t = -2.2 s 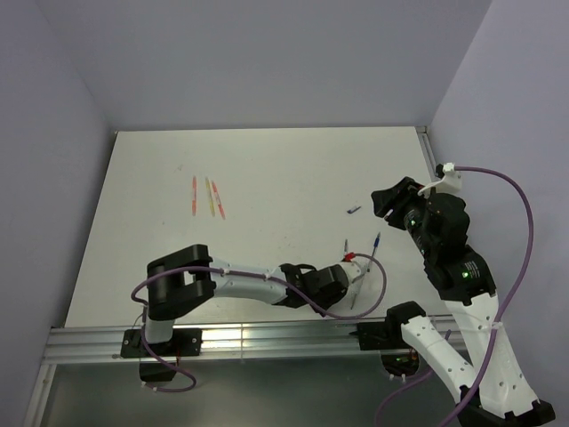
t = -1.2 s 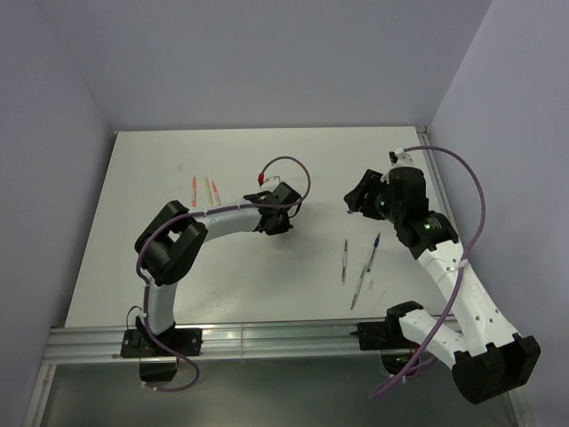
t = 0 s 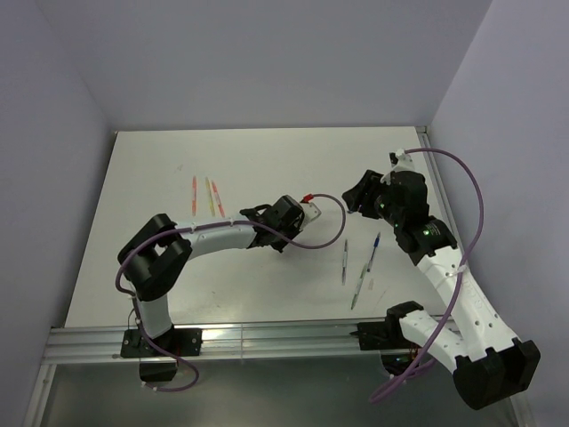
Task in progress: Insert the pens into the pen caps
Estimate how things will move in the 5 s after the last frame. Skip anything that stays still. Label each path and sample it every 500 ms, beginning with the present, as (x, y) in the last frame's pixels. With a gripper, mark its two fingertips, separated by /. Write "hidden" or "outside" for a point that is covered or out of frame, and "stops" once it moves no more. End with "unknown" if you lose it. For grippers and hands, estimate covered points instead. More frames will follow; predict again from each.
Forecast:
robot's left gripper: (282, 239)/(283, 241) (289, 239)/(292, 242) (289, 239)/(292, 243) (279, 203)/(288, 207) (235, 200)/(249, 198) (219, 205)/(233, 202) stops
robot's right gripper: (345, 194)/(358, 197) (346, 192)/(360, 196) (348, 192)/(361, 196) (337, 191)/(352, 192) (298, 225)/(309, 218) (286, 235)/(295, 225) (291, 240)/(299, 230) (288, 231)/(296, 222) (292, 231)/(300, 223) (294, 232)/(302, 225) (284, 224)/(293, 217)

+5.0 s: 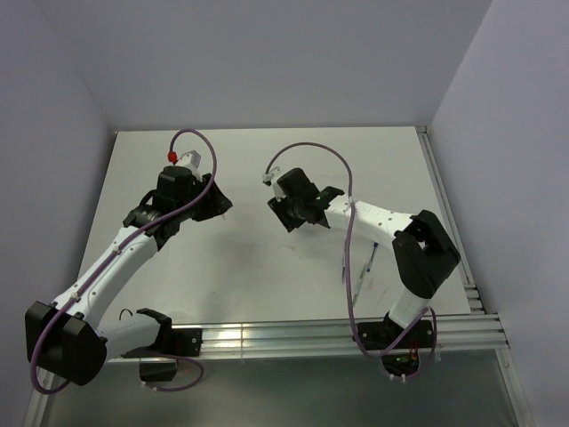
robot's left gripper: (218, 207)/(231, 203) (219, 207)/(232, 204) (219, 208)/(232, 204) (220, 207)/(233, 203) (220, 209)/(233, 205) (220, 209)/(233, 205) (232, 207)/(244, 203) (299, 217)/(312, 217) (336, 239)/(349, 242) (333, 252)/(345, 256) (338, 257)/(349, 262)
robot's right gripper: (285, 223)/(293, 216) (284, 236)/(292, 229) (284, 241)/(292, 234) (284, 249)/(291, 242) (285, 247)/(289, 243) (285, 246)/(286, 246) (303, 198)/(303, 197) (358, 177)/(359, 177) (381, 179)/(382, 179) (381, 184)/(382, 184) (381, 184)/(382, 184)

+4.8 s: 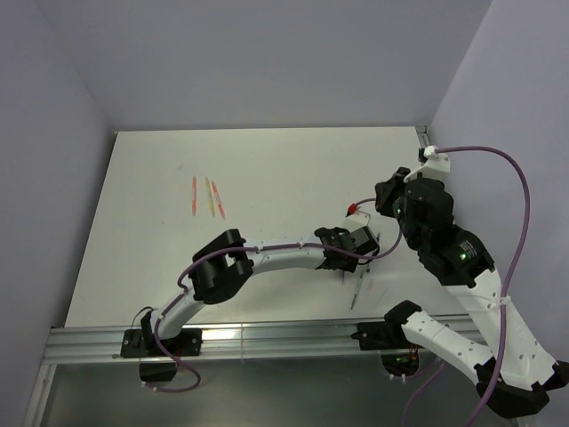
slim purple and white pen: (345, 262) (345, 262) (335, 255) (314, 241) (315, 204) (315, 186) (313, 184) stops
robot's left gripper: (337, 257)/(348, 262) (336, 260)/(346, 264) (341, 264)/(342, 264) (312, 237)/(312, 237) (320, 191)/(320, 191) (314, 192)/(314, 193) (311, 188)/(311, 188) stops
robot's right gripper: (380, 184)/(381, 184) (381, 184)/(382, 185) (380, 184)/(381, 185) (365, 171)/(366, 171) (332, 126)/(333, 126) (324, 133)/(324, 134) (325, 135)/(325, 135) (321, 139)/(322, 139) stops

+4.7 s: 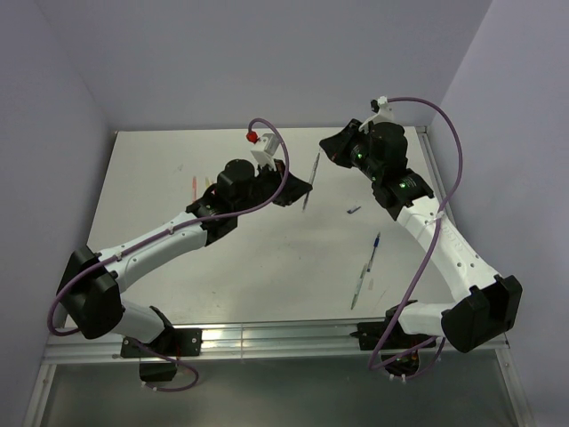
slim purple and white pen: (311, 181) (311, 181) (311, 181) (311, 181) (310, 181) (308, 181) (306, 182) (303, 183) (301, 184) (298, 185) (296, 189)
clear pen cap: (319, 146) (319, 146) (319, 146) (317, 146) (315, 147) (313, 148) (311, 149) (308, 150) (305, 154) (302, 155) (300, 159)
robot's left gripper: (310, 186)/(310, 186) (310, 186)/(310, 186) (310, 186)/(310, 186) (309, 185)/(310, 186) (308, 185)/(309, 185) (307, 186)/(308, 186) (304, 184)/(305, 184) (302, 186)/(302, 186) (300, 185)/(300, 185) (298, 185)/(298, 185) (294, 188)/(294, 188)
robot's right gripper: (323, 142)/(323, 142) (323, 141)/(323, 142) (321, 142)/(322, 142) (319, 142)/(320, 143) (319, 143)/(320, 143) (314, 145)/(315, 145) (313, 145)/(314, 145) (310, 147)/(311, 147) (307, 150)/(308, 150) (304, 151)/(305, 151) (301, 155)/(302, 155)

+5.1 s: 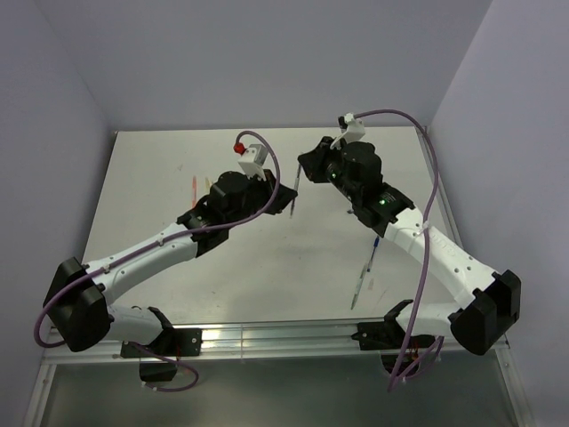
slim purple and white pen: (295, 190) (297, 191) (296, 191) (295, 191) (294, 193) (295, 195) (295, 196) (293, 204) (294, 206) (296, 203) (297, 199)
clear pen cap: (300, 160) (300, 162) (301, 163) (301, 164) (298, 168) (300, 170) (300, 170) (298, 178) (300, 180) (301, 177) (302, 174)
robot's left gripper: (294, 190)/(294, 190) (295, 191)/(295, 191) (294, 191)/(294, 191) (293, 192)/(294, 192) (292, 194)/(292, 194) (294, 196)/(294, 197) (292, 196)/(294, 196) (291, 191)/(295, 192) (291, 190)/(300, 193) (291, 192)/(301, 196) (296, 200)/(305, 203)
robot's right gripper: (301, 157)/(301, 157) (300, 161)/(301, 161) (301, 162)/(302, 162) (302, 164)/(303, 164) (300, 167)/(301, 167) (301, 170)/(302, 170) (301, 168)/(302, 168) (299, 176)/(300, 176) (302, 176)/(302, 177) (303, 176)/(303, 176) (304, 168)/(305, 169)

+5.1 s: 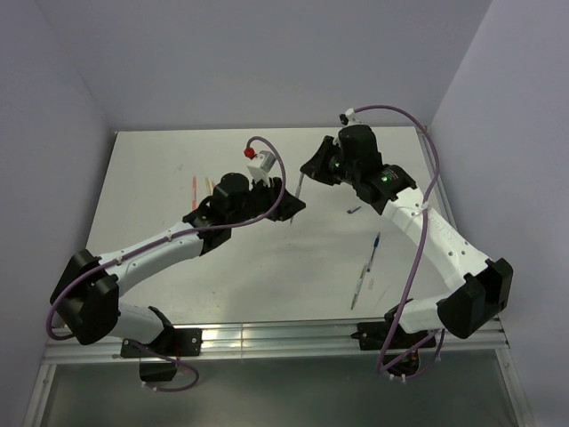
slim purple and white pen: (298, 198) (299, 197) (306, 190) (306, 183) (289, 159) (292, 159) (301, 197) (303, 202) (302, 200) (301, 197) (298, 194)
clear pen cap: (302, 173) (305, 172) (310, 162) (309, 158) (287, 135) (291, 134) (305, 171) (308, 177) hidden hidden hidden
robot's left gripper: (297, 201)/(305, 204) (302, 203)/(302, 203) (308, 194)/(308, 194) (308, 186)/(309, 186) (295, 168)/(296, 169) (295, 162)/(296, 163) (303, 206)/(303, 206) (306, 212)/(306, 213) (305, 208)/(306, 209) (305, 207)/(305, 208) (301, 200)/(301, 200)
robot's right gripper: (304, 168)/(305, 169) (306, 167)/(306, 168) (310, 160)/(311, 160) (310, 157)/(310, 157) (301, 174)/(301, 174) (308, 184)/(308, 184) (314, 153)/(327, 151) (300, 161)/(310, 158) (294, 168)/(302, 166) (298, 168)/(298, 168) (297, 164)/(297, 164)

